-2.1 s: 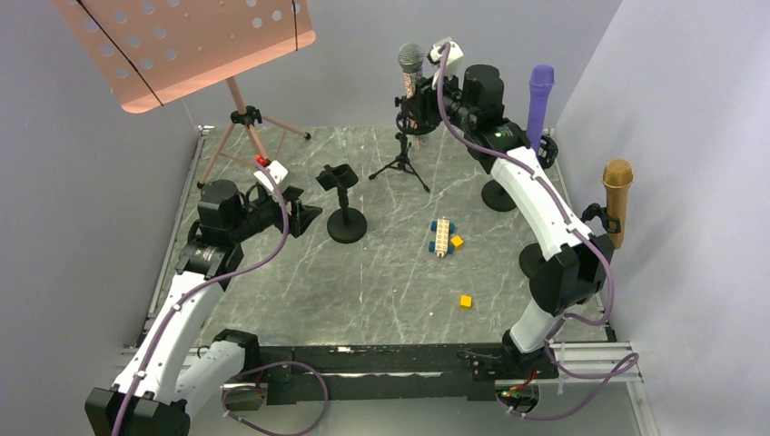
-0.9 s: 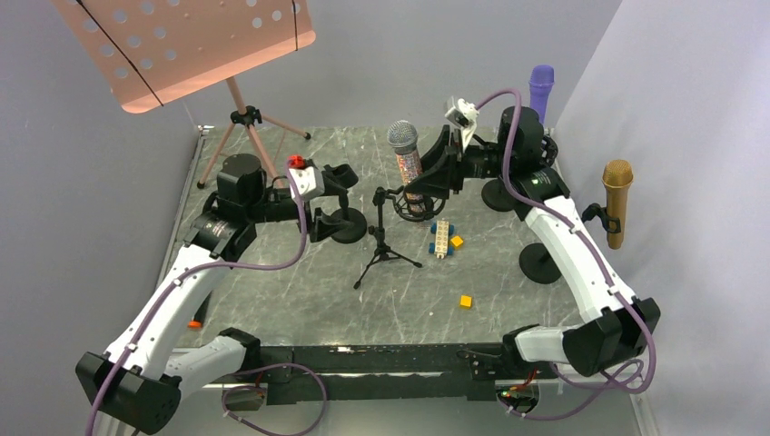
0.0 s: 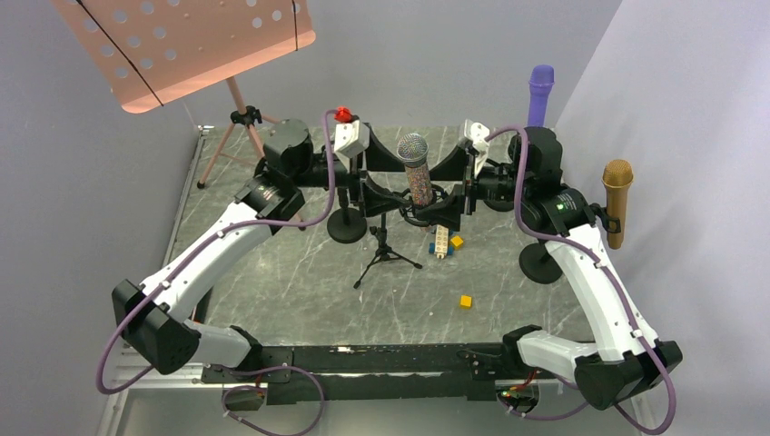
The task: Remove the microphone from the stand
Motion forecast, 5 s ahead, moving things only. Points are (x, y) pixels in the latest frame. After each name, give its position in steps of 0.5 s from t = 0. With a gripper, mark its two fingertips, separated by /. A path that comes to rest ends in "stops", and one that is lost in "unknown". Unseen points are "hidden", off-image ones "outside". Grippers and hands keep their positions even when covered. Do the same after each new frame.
glittery microphone with silver head: (419, 179) (421, 181) (399, 127) (353, 93) (301, 159) (247, 232) (237, 262) (230, 276) stops
robot's left gripper: (409, 170)/(410, 202) (432, 173)/(433, 190) (436, 123)/(437, 139) (355, 76)/(362, 99) (310, 135)/(321, 150) (252, 234)/(263, 244) (229, 248)/(242, 252) (228, 264)/(241, 269) (226, 262)/(245, 267) (222, 231)/(244, 236) (302, 203)/(315, 228)
robot's right gripper: (416, 213)/(423, 177) (418, 215)/(424, 187) (418, 208)/(423, 187) (416, 199)/(426, 162) (413, 176)/(424, 136) (409, 176)/(419, 139) (408, 177)/(416, 140) (408, 179)/(415, 142) (408, 180)/(414, 143) (411, 174)/(422, 140) (396, 190)/(405, 156)

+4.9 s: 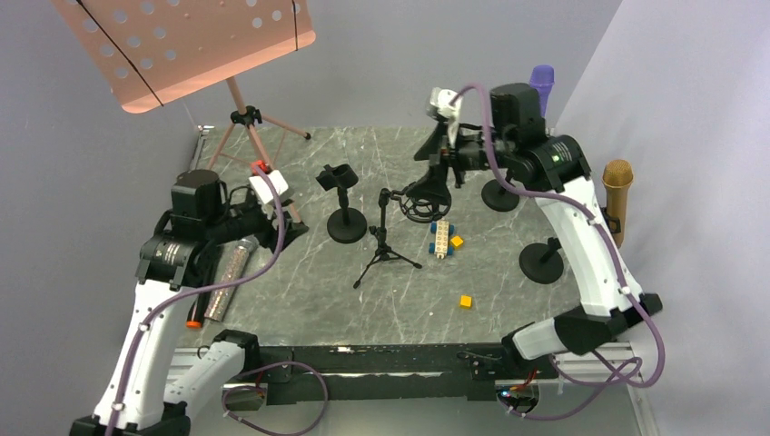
black tripod mic stand with shock mount: (397, 229) (398, 229) (401, 231) (417, 241) (417, 241) (415, 241) (413, 241) (406, 242) (398, 245) stops
robot's left gripper: (292, 202)/(308, 226) (311, 214)/(322, 238) (324, 222)/(332, 246) (380, 244)/(379, 266) (390, 234)/(391, 250) (396, 232)/(394, 246) (394, 238)/(393, 245) (375, 243)/(377, 247) (351, 241)/(359, 258) (361, 223)/(361, 244) (368, 226)/(364, 243)
robot's right gripper: (405, 192)/(413, 158) (376, 215)/(384, 187) (389, 221)/(391, 207) (418, 245)/(414, 228) (418, 241)/(414, 224) (422, 244)/(416, 228) (422, 246)/(416, 229) (405, 241)/(402, 224) (393, 239)/(389, 222) (397, 242)/(392, 225) (398, 244)/(392, 228)

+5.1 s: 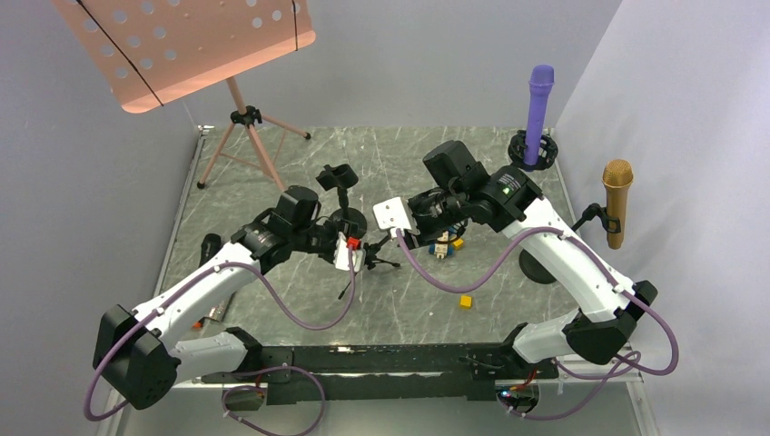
robot's left gripper: (365, 233)/(361, 251) (367, 240)/(364, 256) (369, 240)/(368, 252) (366, 244)/(366, 251) (360, 239)/(362, 241) (350, 243)/(355, 247) (348, 229)/(349, 254) (366, 241)/(363, 255) (362, 240)/(361, 246) (368, 236)/(369, 237) (366, 236)/(367, 235)

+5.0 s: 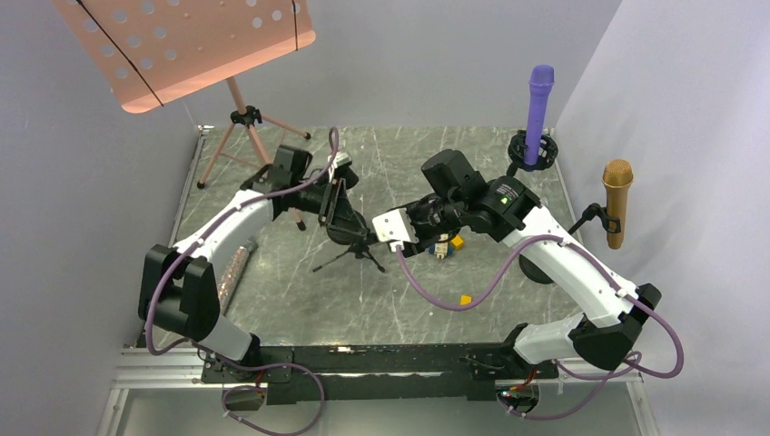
black tripod mic stand with shock mount: (387, 238) (387, 238) (385, 237) (385, 238) (384, 240) (391, 243) (385, 241) (381, 244) (376, 254) (369, 264) (369, 264)
robot's left gripper: (365, 234)/(366, 233) (348, 235)/(350, 248) (355, 223)/(354, 243) (365, 232)/(363, 240) (365, 239)/(364, 246) (369, 242)/(370, 246) (347, 215)/(355, 231) (301, 200)/(314, 213) (297, 209)/(310, 223) (342, 219)/(344, 243) (365, 221)/(366, 240)
robot's right gripper: (396, 244)/(390, 228) (394, 242)/(388, 226) (391, 241)/(384, 225) (391, 241)/(384, 225) (391, 245)/(385, 228) (390, 243)/(385, 227) (380, 235)/(376, 219) (363, 240)/(359, 226) (354, 241)/(350, 205) (394, 225)/(397, 181) (426, 227)/(438, 191)

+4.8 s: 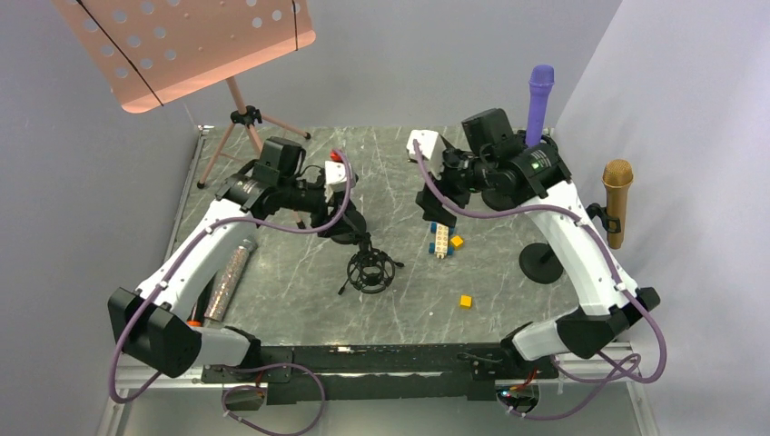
black tripod mic stand with shock mount: (369, 264) (369, 264) (370, 263) (371, 262) (366, 261) (377, 243) (388, 223) (398, 201) (407, 181) (406, 172) (406, 164)
robot's left gripper: (356, 210)/(358, 231) (359, 213)/(365, 235) (298, 202)/(313, 215) (297, 207)/(312, 220) (294, 208)/(309, 221) (288, 205)/(304, 219) (291, 204)/(306, 216) (287, 202)/(303, 215) (284, 203)/(300, 216) (284, 203)/(301, 216) (295, 188)/(309, 204)
robot's right gripper: (423, 218)/(434, 180) (398, 210)/(416, 185) (351, 231)/(373, 217) (342, 239)/(364, 222) (350, 245)/(369, 229) (368, 222)/(372, 216) (398, 195)/(403, 191) (401, 172)/(406, 168) (397, 160)/(408, 146) (386, 148)/(405, 125) (420, 97)/(456, 71)

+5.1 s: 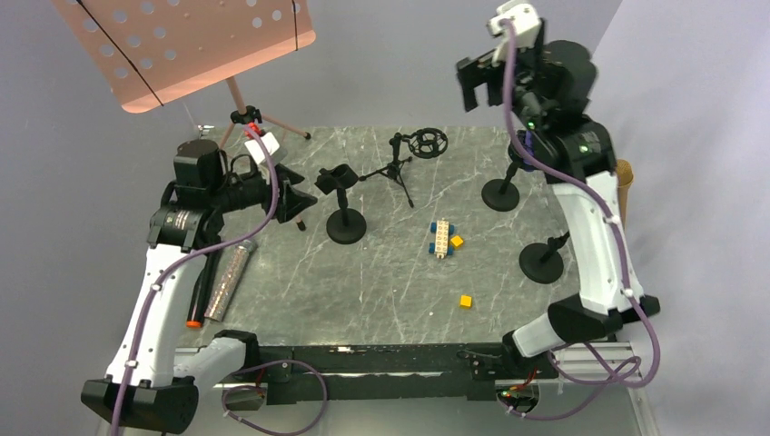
purple microphone: (538, 113) (538, 113) (538, 113) (537, 113) (536, 113) (519, 92) (483, 89) (452, 104) (444, 105) (429, 109) (413, 133)
robot's left gripper: (304, 180)/(317, 198) (335, 176)/(343, 198) (338, 174)/(346, 196) (409, 158)/(414, 181) (445, 173)/(448, 197) (442, 163)/(448, 190) (448, 148)/(455, 175) (446, 149)/(454, 172) (424, 143)/(436, 166) (435, 156)/(439, 168) (419, 157)/(423, 167)
robot's right gripper: (456, 75)/(501, 51) (506, 99)/(550, 90) (513, 103)/(555, 97) (525, 118)/(559, 115) (524, 129)/(538, 127) (511, 75)/(525, 71) (441, 125)/(444, 116) (424, 127)/(427, 117) (416, 127)/(418, 118) (402, 131)/(408, 106) (397, 115)/(402, 101)

